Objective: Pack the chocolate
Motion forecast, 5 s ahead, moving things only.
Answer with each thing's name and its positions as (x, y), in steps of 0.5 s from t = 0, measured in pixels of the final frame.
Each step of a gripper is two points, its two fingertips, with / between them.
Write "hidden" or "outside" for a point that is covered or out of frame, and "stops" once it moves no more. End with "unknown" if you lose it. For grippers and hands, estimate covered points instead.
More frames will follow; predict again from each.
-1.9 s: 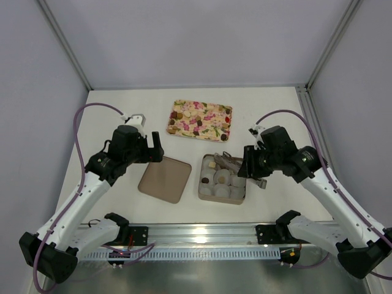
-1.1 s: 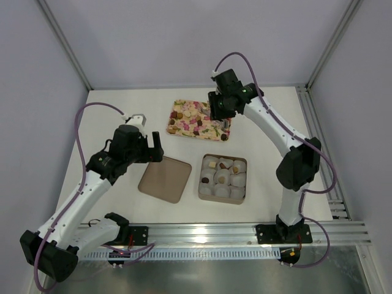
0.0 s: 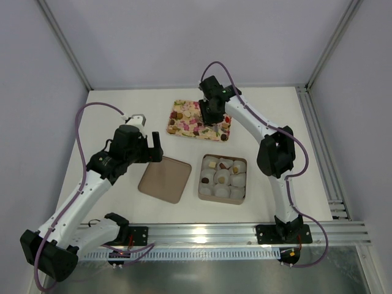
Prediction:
metal tongs: (209, 119) (210, 118) (210, 117) (210, 115) (226, 128) (242, 149) (254, 179) (255, 187) (254, 189) (252, 185) (239, 158)
caramel square chocolate: (202, 115) (202, 114) (202, 113) (202, 112) (213, 120) (226, 137) (236, 167) (237, 176) (237, 180) stops
robot's right gripper: (205, 126)/(212, 125) (206, 125)/(211, 124) (206, 124)/(211, 123) (207, 119)/(212, 118) (218, 123)/(224, 122) (244, 154)/(250, 153) (255, 188)/(261, 188) (255, 195)/(261, 194) (254, 195)/(261, 194) (254, 194)/(262, 194) (238, 166)/(246, 165)

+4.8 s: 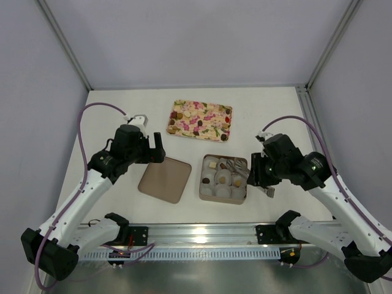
metal tongs: (249, 177) (221, 126) (213, 120) (212, 122) (212, 124) (212, 125) (212, 123) (215, 121) (220, 126) (230, 142) (231, 165)
dark round chocolate: (200, 123) (200, 123) (200, 123) (200, 123) (200, 123) (200, 123) (200, 120) (202, 116) (206, 119) (212, 133) (211, 158)
robot's right gripper: (248, 181)/(256, 181) (220, 130)/(228, 128) (208, 122)/(215, 121) (208, 128)/(215, 126) (208, 129)/(215, 128) (207, 130)/(213, 129) (210, 126)/(215, 125) (212, 124)/(217, 123) (217, 127)/(222, 126) (233, 147)/(238, 146) (238, 177)/(243, 176)

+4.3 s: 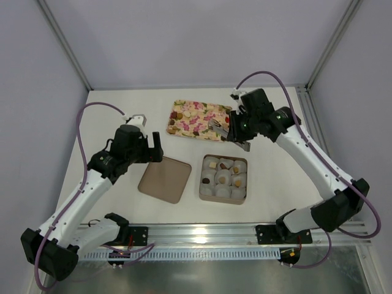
metal tongs: (229, 135) (231, 158) (232, 182) (231, 189) (229, 191) (229, 191) (230, 176) (235, 134) (232, 114) (230, 112) (229, 112)
dark round chocolate: (212, 126) (211, 150) (210, 175) (209, 184) (207, 188) (205, 192) stops
robot's right gripper: (228, 139)/(234, 138) (238, 170)/(243, 168) (235, 190)/(240, 188) (232, 194)/(237, 192) (231, 196)/(236, 194) (230, 196)/(236, 193) (232, 180)/(238, 178) (234, 135)/(241, 134) (230, 117)/(237, 117) (228, 116)/(234, 116) (226, 113)/(233, 114)

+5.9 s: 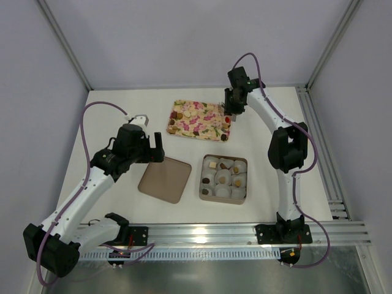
metal tongs: (228, 112) (235, 118) (244, 144) (247, 173) (249, 197) (247, 196) (247, 196) (247, 195) (243, 180) (261, 136) (268, 126)
light brown chocolate: (221, 108) (224, 111) (226, 132) (225, 163) (225, 190) (225, 191) (225, 191) (223, 193) stops
robot's right gripper: (225, 115)/(230, 116) (231, 117)/(236, 118) (244, 145)/(248, 145) (252, 187)/(256, 186) (249, 201)/(254, 199) (248, 200)/(252, 199) (248, 200)/(253, 199) (247, 200)/(253, 199) (244, 188)/(251, 186) (258, 141)/(265, 142) (267, 126)/(274, 128)

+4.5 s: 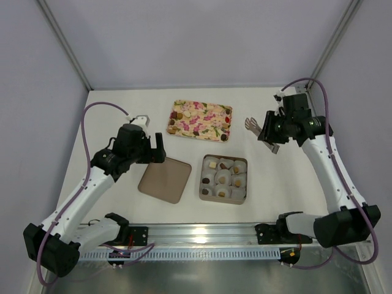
metal tongs: (262, 135) (268, 126) (267, 124) stops
brown square lid: (165, 179) (165, 179) (165, 179) (165, 179) (165, 179) (165, 179) (164, 179) (166, 174) (171, 169) (172, 165) (173, 162)
robot's left gripper: (143, 154)/(165, 154) (144, 154)/(166, 154) (144, 154)/(166, 154) (144, 154)/(166, 154) (138, 157)/(161, 156) (137, 164)/(153, 162) (140, 168)/(151, 166) (148, 165)/(148, 165) (151, 164)/(151, 164) (150, 160)/(150, 160) (150, 157)/(150, 157)
robot's right gripper: (260, 138)/(266, 139) (267, 126)/(274, 128) (263, 128)/(272, 131) (258, 131)/(273, 135) (259, 132)/(277, 137) (224, 131)/(239, 132) (213, 142)/(226, 141) (209, 142)/(222, 141) (193, 146)/(205, 144) (186, 145)/(197, 143) (186, 152)/(197, 150)

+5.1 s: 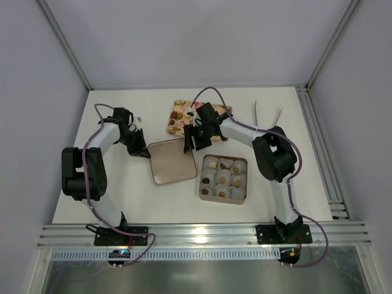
brown square lid: (173, 161) (172, 157) (174, 152) (177, 145) (184, 132) (186, 128) (188, 128) (193, 126) (212, 127) (223, 146) (232, 162)
robot's left gripper: (150, 157)/(150, 157) (150, 152)/(150, 152) (150, 151)/(153, 149) (139, 140)/(153, 136) (174, 148)/(191, 161) (183, 143)/(194, 159) (187, 142)/(187, 143) (192, 139)/(193, 141) (208, 143)/(209, 144) (215, 147)/(216, 148) (225, 163)/(225, 163)
robot's right gripper: (185, 152)/(196, 150) (178, 151)/(187, 151) (177, 144)/(178, 144) (181, 138)/(182, 138) (195, 124)/(196, 125) (196, 120)/(197, 121) (198, 121)/(198, 122) (204, 108)/(214, 120) (250, 99)/(261, 112) (253, 129)/(268, 138) (250, 147)/(265, 156)

